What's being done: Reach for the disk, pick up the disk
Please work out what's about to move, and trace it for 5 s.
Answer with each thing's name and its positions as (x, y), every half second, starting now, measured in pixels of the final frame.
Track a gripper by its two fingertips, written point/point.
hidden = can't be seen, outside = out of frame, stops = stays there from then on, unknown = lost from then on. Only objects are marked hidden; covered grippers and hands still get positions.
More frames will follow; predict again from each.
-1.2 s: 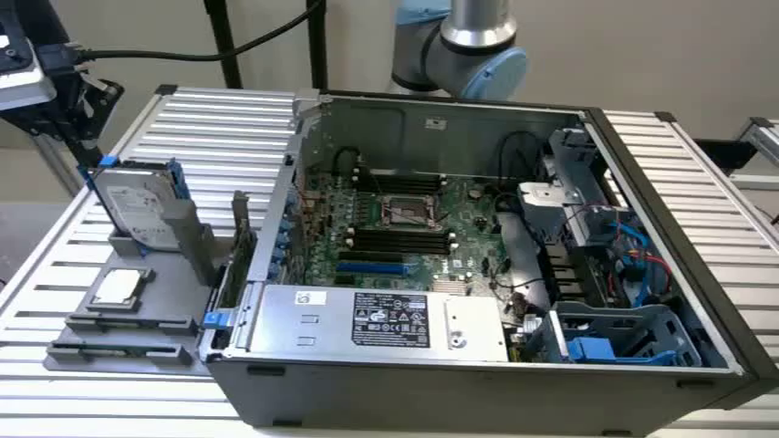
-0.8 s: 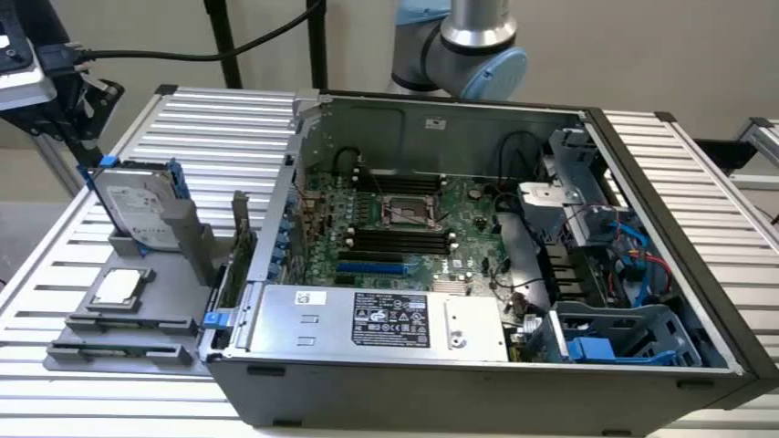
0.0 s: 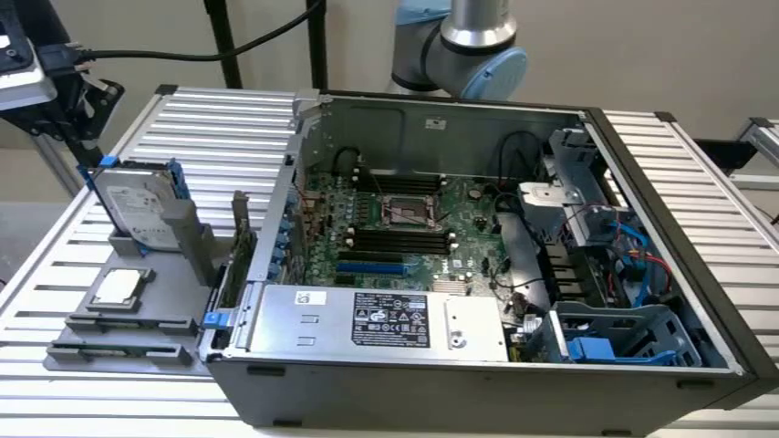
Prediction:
black robot gripper: (94, 173)/(99, 172) (93, 165)/(98, 164) (92, 158)/(98, 156) (92, 151)/(98, 148) stops

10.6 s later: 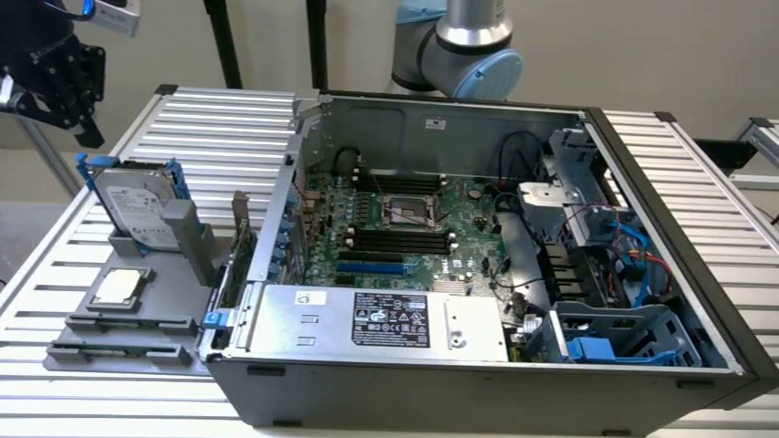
black robot gripper: (91, 148)/(96, 146) (91, 149)/(96, 146) (90, 151)/(98, 144) (87, 154)/(102, 141) (84, 158)/(105, 137) (83, 164)/(109, 139) (87, 170)/(112, 145) (91, 176)/(115, 151) (94, 182)/(117, 155) (98, 187)/(120, 159) (101, 191)/(122, 163)

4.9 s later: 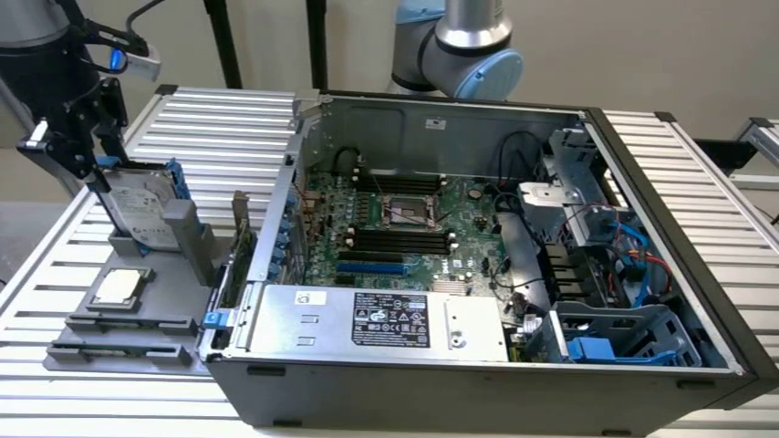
black robot gripper: (101, 191)/(122, 163) (103, 193)/(123, 165) (104, 196)/(125, 167) (106, 198)/(127, 169) (106, 199)/(126, 170) (106, 199)/(125, 170) (107, 199)/(125, 171) (108, 197)/(124, 174) (110, 195)/(121, 179) stops

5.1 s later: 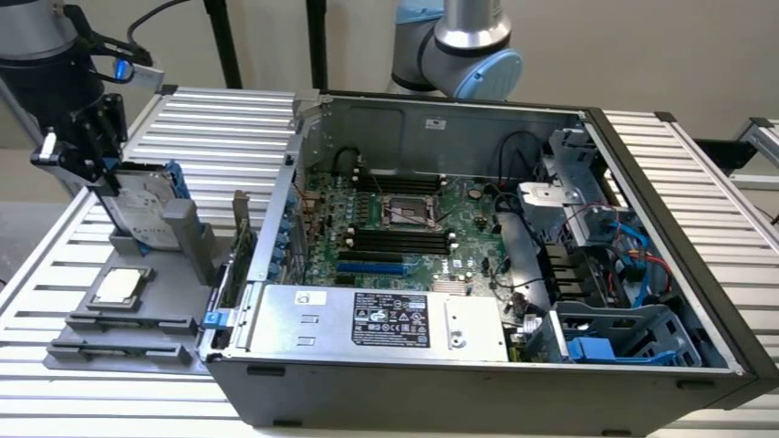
hard disk in blue caddy: (146, 207) (145, 208) (145, 208) (145, 208) (144, 206) (142, 201) (138, 189) (133, 176) (128, 162) (127, 146) (128, 129)
black robot gripper: (111, 196)/(121, 181) (110, 197)/(120, 182) (110, 197)/(119, 183) (110, 197)/(119, 183) (108, 195)/(118, 181) (106, 191)/(116, 176) (97, 178)/(106, 163) (89, 163)/(98, 149) (81, 147)/(92, 132) (79, 129)/(89, 114) (80, 110)/(90, 96)

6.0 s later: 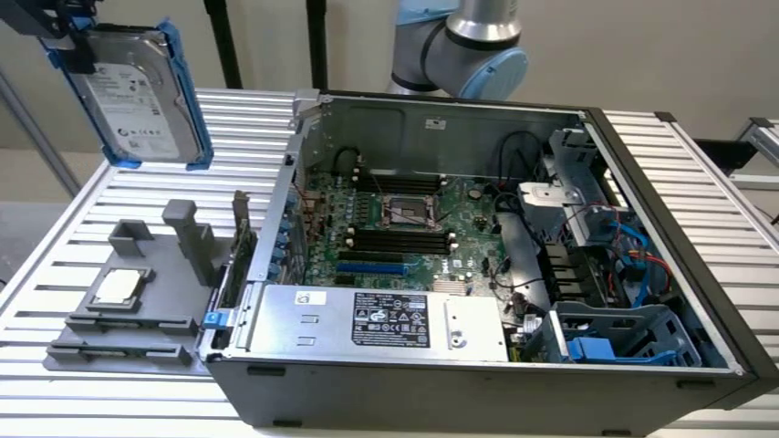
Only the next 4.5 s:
hard disk in blue caddy: (130, 95) (150, 87) (170, 80) (190, 73) (210, 65) (232, 62) (256, 62) (279, 62) (305, 64) (327, 67)
black robot gripper: (82, 73)/(92, 60) (101, 65)/(112, 52) (121, 56)/(131, 44) (141, 48)/(150, 36) (161, 40)/(169, 28) (185, 36)/(192, 24) (211, 36)/(217, 24) (237, 35)/(242, 23) (264, 38)/(268, 26) (286, 41)/(290, 29)

